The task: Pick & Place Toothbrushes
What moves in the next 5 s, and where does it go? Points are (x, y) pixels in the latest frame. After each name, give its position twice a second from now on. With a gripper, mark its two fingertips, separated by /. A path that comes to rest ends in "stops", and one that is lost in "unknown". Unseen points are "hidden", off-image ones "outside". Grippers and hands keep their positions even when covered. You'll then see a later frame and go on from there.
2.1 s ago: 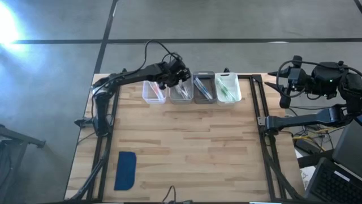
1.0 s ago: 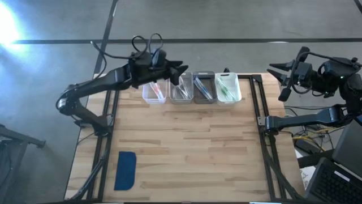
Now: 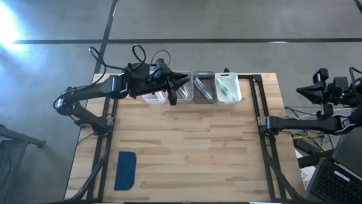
robot's left gripper: (187, 75)/(189, 79) (186, 72)/(188, 75) (186, 72)/(188, 75) (186, 71)/(188, 75) (186, 70)/(188, 74) (180, 69)/(182, 71) (180, 64)/(186, 66) (180, 69)/(187, 71) stops
robot's right gripper: (293, 91)/(293, 91) (276, 102)/(276, 102) (262, 108)/(262, 108) (259, 107)/(259, 107) (259, 107)/(259, 107) (259, 107)/(259, 107) (259, 107)/(259, 107) (259, 107)/(259, 107) (259, 107)/(259, 107) (259, 107)/(259, 107) (260, 96)/(260, 96)

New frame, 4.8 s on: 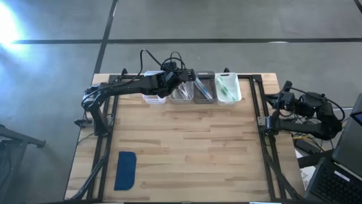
robot's left gripper: (179, 70)/(186, 68) (182, 68)/(188, 67) (186, 73)/(193, 72) (175, 83)/(181, 82) (171, 84)/(177, 84) (169, 84)/(175, 84) (170, 79)/(176, 79) (172, 82)/(179, 81) (173, 84)/(179, 83) (175, 84)/(177, 84) (178, 80)/(179, 80)

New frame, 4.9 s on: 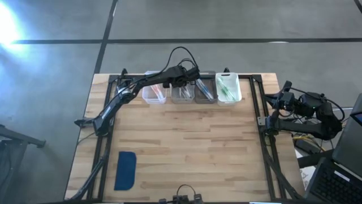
robot's left gripper: (178, 81)/(179, 81) (179, 71)/(180, 71) (181, 79)/(181, 79) (182, 83)/(182, 82) (181, 85)/(181, 85) (182, 84)/(184, 82) (180, 84)/(183, 81) (179, 70)/(183, 68) (168, 62)/(173, 62) (145, 67)/(149, 70) (148, 82)/(150, 88)

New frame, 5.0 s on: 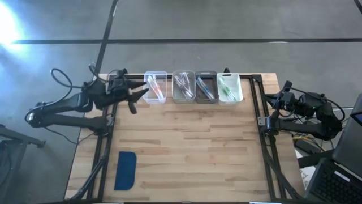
robot's left gripper: (148, 82)/(150, 88) (139, 98)/(140, 104) (141, 107)/(142, 112) (143, 109)/(144, 115) stops
robot's right gripper: (260, 96)/(260, 96) (260, 96)/(260, 96) (260, 96)/(260, 96) (260, 96)/(260, 96) (260, 96)/(260, 96) (260, 96)/(260, 96) (253, 91)/(253, 91) (233, 109)/(233, 109) (228, 114)/(228, 114) stops

